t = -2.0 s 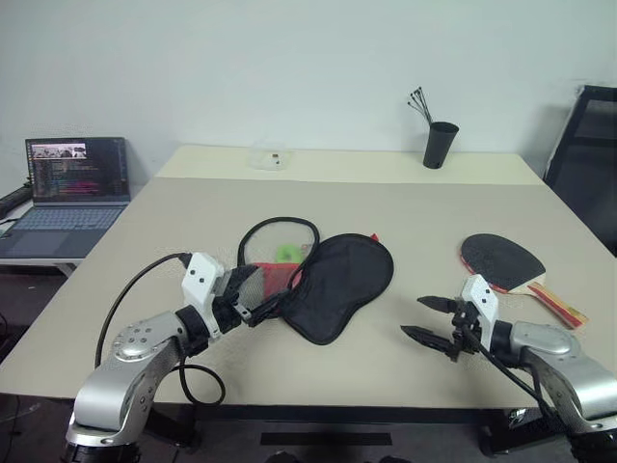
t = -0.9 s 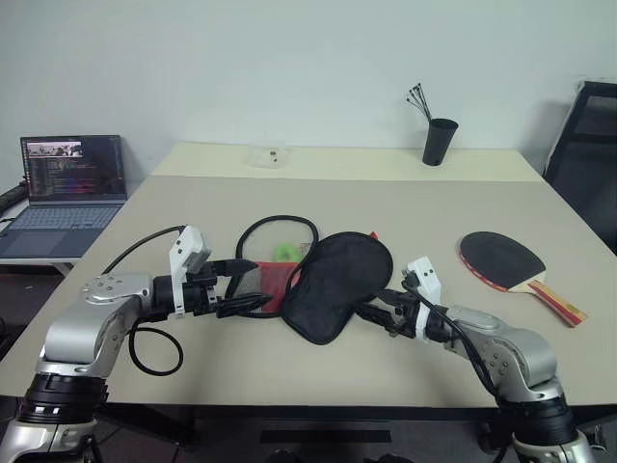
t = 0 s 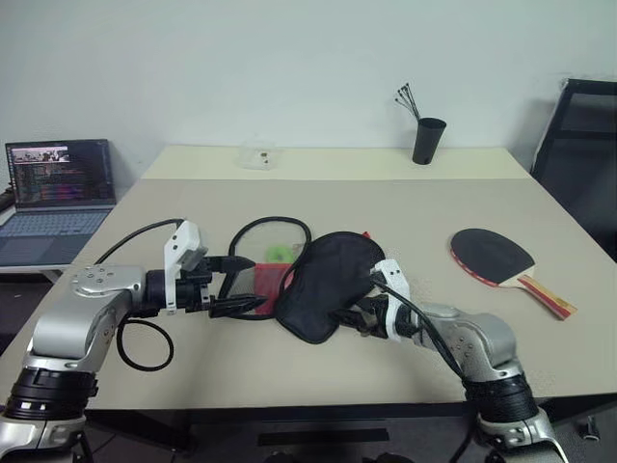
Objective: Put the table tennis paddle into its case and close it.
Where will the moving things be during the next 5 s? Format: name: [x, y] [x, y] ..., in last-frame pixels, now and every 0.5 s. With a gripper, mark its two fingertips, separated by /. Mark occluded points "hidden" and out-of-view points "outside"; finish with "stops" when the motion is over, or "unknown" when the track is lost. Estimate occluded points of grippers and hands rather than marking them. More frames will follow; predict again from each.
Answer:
table tennis paddle: [502, 265] [500, 264] [502, 265] [500, 264] [498, 264] [498, 264] [498, 264] [496, 263] [490, 263] [485, 263] [453, 259]
red and black paddle case: [303, 278] [302, 274] [322, 275] [347, 275] [362, 274] [362, 276] [362, 276] [359, 276] stops
green ring zipper pull: [280, 257] [279, 257] [281, 258] [299, 253] [315, 250] [315, 250] [315, 250] [311, 251] [308, 252] stops
left gripper: [256, 263]/[269, 299] [255, 265]/[268, 300] [259, 262]/[273, 297] [274, 253]/[285, 288] [289, 250]/[297, 287] [294, 251]/[303, 288] [307, 252]/[314, 291] [329, 245]/[334, 287] [326, 246]/[331, 287] [324, 245]/[330, 286] [317, 247]/[324, 286]
right gripper: [349, 303]/[329, 314] [335, 297]/[329, 299] [374, 287]/[371, 289] [402, 286]/[398, 289] [417, 286]/[414, 288] [420, 281]/[415, 283] [499, 251]/[470, 261] [541, 278]/[508, 285] [527, 286]/[496, 295] [511, 279]/[482, 289] [472, 277]/[454, 284]

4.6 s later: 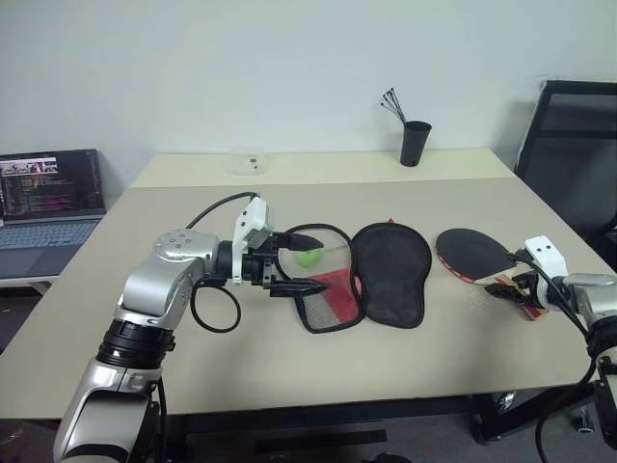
table tennis paddle: [485, 264] [446, 257] [406, 250] [386, 250] [387, 255] [385, 257] stops
left gripper: [324, 245]/[330, 286] [315, 247]/[323, 286] [306, 249]/[316, 287] [301, 250]/[312, 287] [302, 249]/[313, 287] [300, 251]/[312, 288] [298, 252]/[311, 289] [296, 254]/[309, 290] [296, 253]/[310, 290] [296, 253]/[310, 290] [289, 254]/[303, 290]
right gripper: [508, 280]/[484, 288] [464, 277]/[447, 283] [419, 274]/[409, 278] [395, 275]/[389, 278] [394, 278]/[388, 281] [393, 278]/[385, 283] [394, 276]/[385, 285] [396, 274]/[386, 287] [396, 273]/[384, 288] [395, 272]/[379, 293] [399, 269]/[379, 295]

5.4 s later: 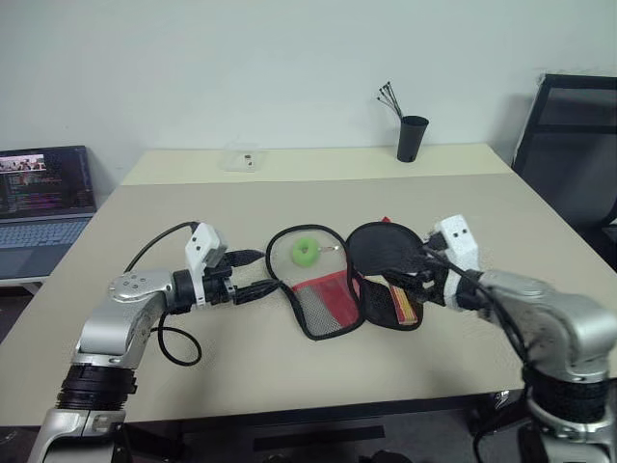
table tennis paddle: [389, 260] [390, 260] [400, 262] [399, 262] [399, 262] [399, 262] [397, 262] [383, 263] [359, 265] [315, 274] [319, 289]
red and black paddle case: [350, 278] [352, 278] [361, 277] [396, 266] [397, 269] [397, 272] [395, 273] [382, 273] [359, 276] [315, 286] [320, 302]
green ring zipper pull: [306, 252] [308, 251] [317, 249] hidden hidden [313, 250] [312, 251] [302, 253] [286, 257] [256, 267] [256, 267]
left gripper: [265, 254]/[281, 283] [268, 279]/[268, 283] [301, 277]/[301, 282] [387, 251]/[387, 255] [367, 249]/[367, 252] [348, 247]/[348, 250] [338, 247]/[338, 250] [329, 249]/[329, 252] [300, 264]/[300, 266] [263, 293]/[263, 296] [267, 301]/[267, 304]
right gripper: [410, 255]/[382, 274] [418, 246]/[402, 272] [422, 250]/[406, 276] [459, 256]/[441, 279] [452, 263]/[431, 280] [445, 270]/[420, 282] [438, 276]/[411, 285] [413, 279]/[395, 285] [381, 284]/[374, 287] [340, 291]/[335, 295] [341, 309]/[336, 312]

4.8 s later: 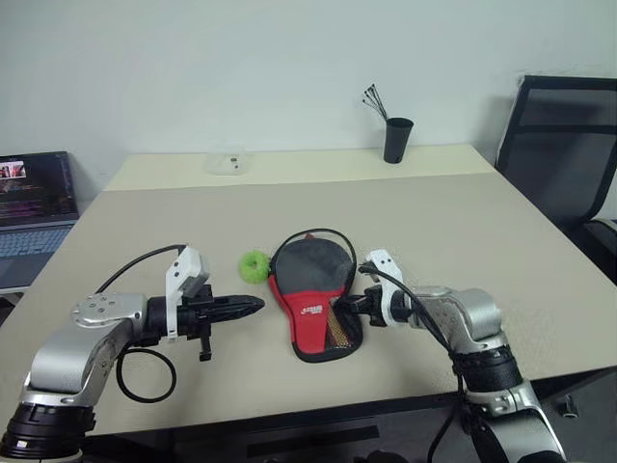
table tennis paddle: [315, 284] [325, 297] [332, 308] stops
red and black paddle case: [316, 295] [325, 312] [331, 325] stops
green ring zipper pull: [255, 267] [258, 267] [260, 268] [260, 268] [259, 267] [260, 267] [261, 267] [267, 266] [273, 260] [284, 243] [309, 237]
left gripper: [265, 302]/[265, 305] [271, 301]/[271, 304] [274, 298]/[274, 301] [268, 291]/[268, 294] [258, 282]/[261, 286] [249, 268]/[266, 281] [249, 266]/[273, 283] [259, 269]/[272, 279] [268, 264]/[271, 269] [279, 242]/[281, 246] [305, 236]/[307, 240]
right gripper: [337, 302]/[333, 305] [347, 320]/[342, 323] [353, 329]/[345, 335] [362, 301]/[342, 322] [352, 283]/[327, 314] [337, 289]/[314, 317] [329, 293]/[306, 319] [328, 294]/[306, 319] [327, 295]/[307, 320] stops

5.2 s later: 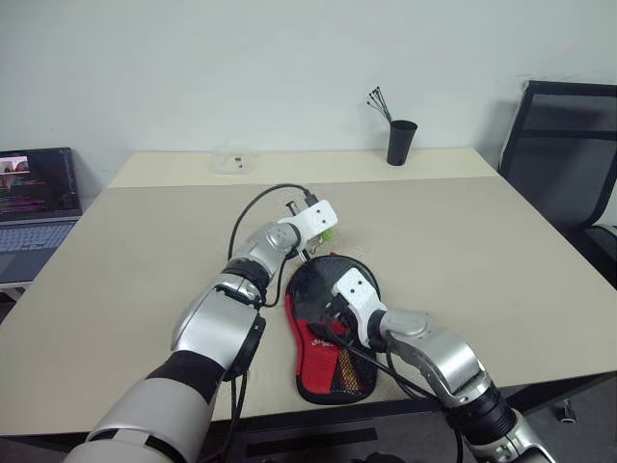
green ring zipper pull: [322, 231] hidden hidden [403, 289] [404, 290] [405, 290] [410, 287] [411, 285] [414, 287] [415, 311] [409, 365]
left gripper: [317, 232]/[319, 236] [366, 243]/[368, 247] [395, 267]/[397, 271] [362, 217]/[376, 246] [336, 216]/[358, 247] [334, 245]/[349, 277] [333, 269]/[342, 300] [343, 274]/[349, 300] [345, 276]/[354, 304] [346, 276]/[357, 307] [351, 278]/[362, 309]
right gripper: [329, 302]/[308, 325] [328, 313]/[305, 335] [328, 313]/[306, 335] [325, 310]/[303, 333] [348, 300]/[327, 323] [378, 289]/[358, 311] [402, 280]/[384, 298] [405, 280]/[397, 289] [408, 282]/[404, 287] [415, 309]/[412, 313] [406, 365]/[402, 370]

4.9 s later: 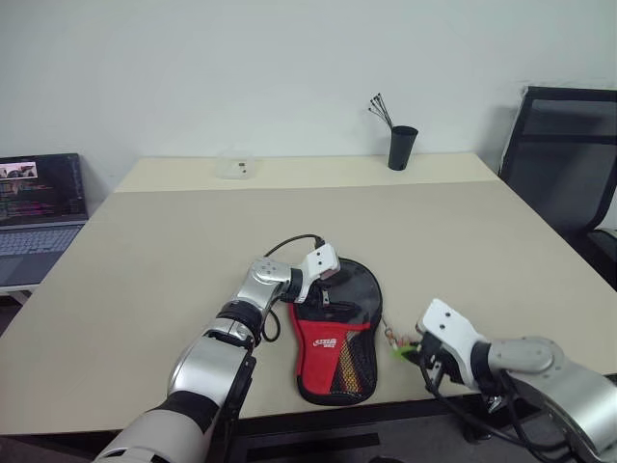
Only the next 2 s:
green ring zipper pull: [412, 351] [400, 422] [399, 425] [383, 430] [363, 426]
right gripper: [408, 351]/[404, 356] [399, 420]/[395, 426] [386, 415]/[382, 434] [396, 315]/[385, 333] [402, 270]/[389, 287]

